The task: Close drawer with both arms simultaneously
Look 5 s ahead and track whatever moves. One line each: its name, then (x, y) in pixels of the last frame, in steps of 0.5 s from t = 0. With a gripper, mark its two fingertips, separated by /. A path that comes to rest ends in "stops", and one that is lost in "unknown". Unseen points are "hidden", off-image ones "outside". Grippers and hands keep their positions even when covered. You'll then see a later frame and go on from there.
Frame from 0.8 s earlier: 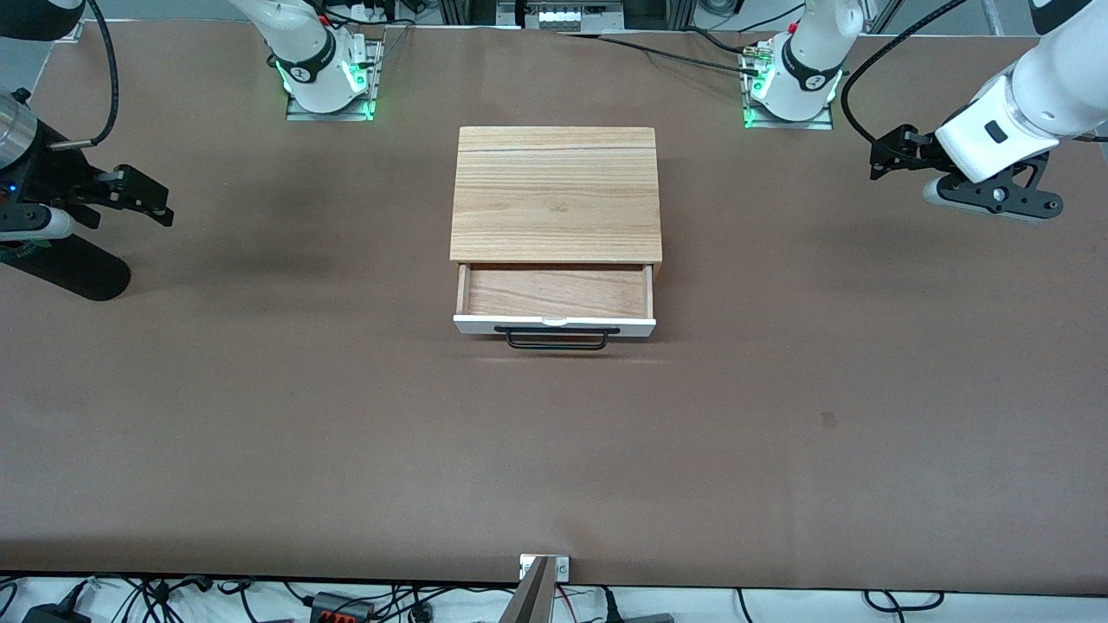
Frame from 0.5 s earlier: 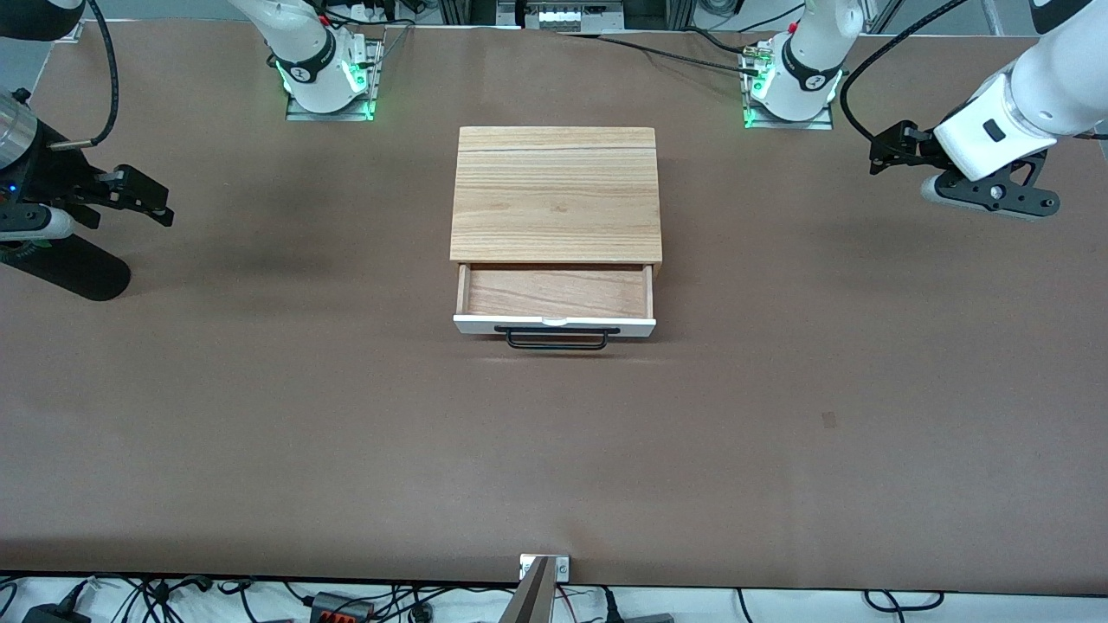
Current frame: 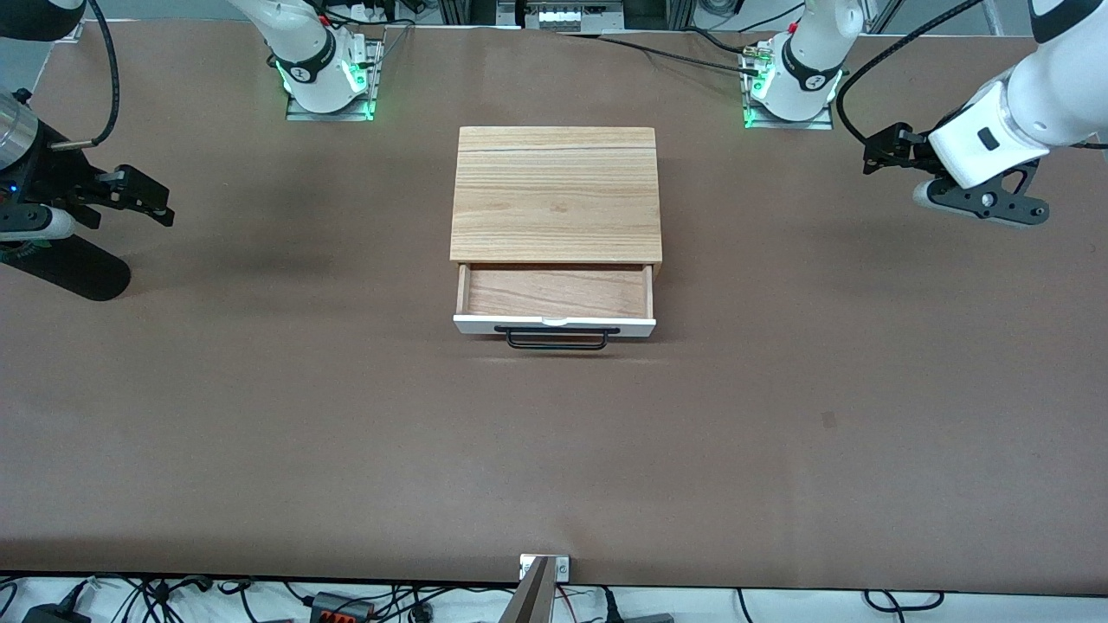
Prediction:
wooden drawer with white front and black handle: (556, 298) (556, 298) (556, 298) (556, 298) (556, 298) (556, 298) (557, 295) (557, 283) (557, 268) (557, 257) (557, 254)
robot's left gripper: (866, 169)/(931, 183) (848, 202)/(908, 219) (752, 268)/(803, 284) (680, 322)/(728, 339) (631, 342)/(677, 361) (621, 334)/(667, 355) (625, 329)/(671, 349) (621, 307)/(665, 326) (623, 295)/(666, 314) (623, 288)/(665, 306) (621, 284)/(662, 300)
robot's right gripper: (101, 222)/(169, 220) (138, 204)/(203, 198) (283, 252)/(335, 238) (367, 324)/(416, 310) (420, 360)/(466, 351) (441, 356)/(488, 348) (449, 351)/(495, 343) (447, 336)/(493, 328) (445, 301)/(490, 293) (450, 290)/(494, 281) (454, 286)/(499, 277)

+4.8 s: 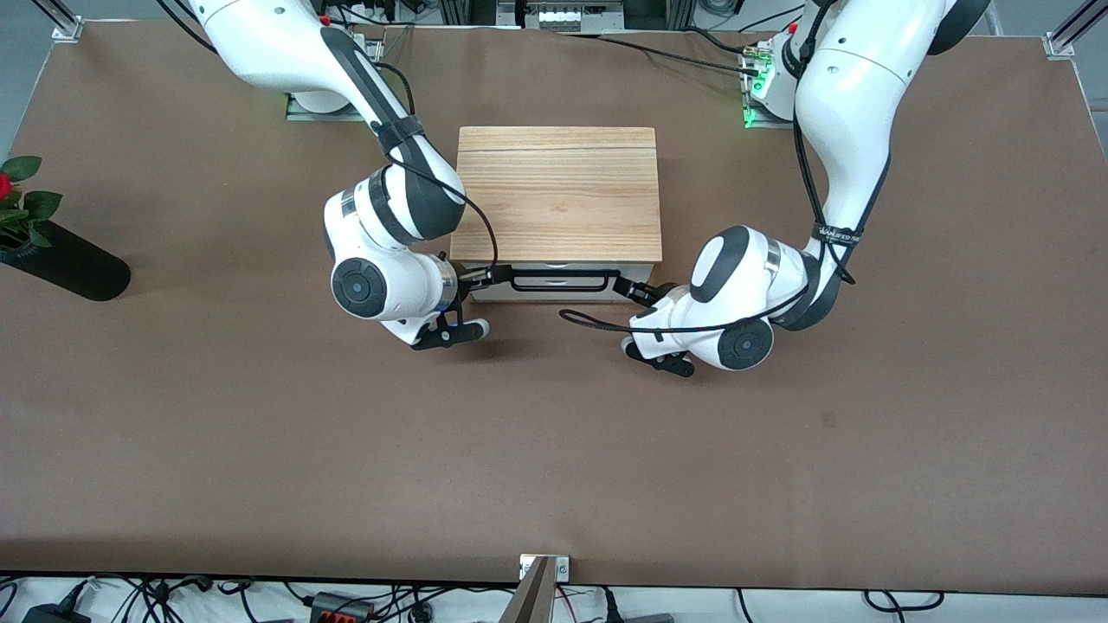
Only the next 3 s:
robot's left gripper: (621, 284)/(662, 300) (627, 294)/(668, 310) (676, 328)/(720, 341) (773, 316)/(825, 328) (896, 226)/(958, 236) (888, 223)/(951, 230) (880, 187)/(944, 193)
robot's right gripper: (454, 286)/(498, 277) (455, 286)/(499, 277) (443, 290)/(489, 279) (342, 305)/(401, 292) (169, 318)/(242, 320) (119, 220)/(195, 225) (106, 229)/(174, 233)

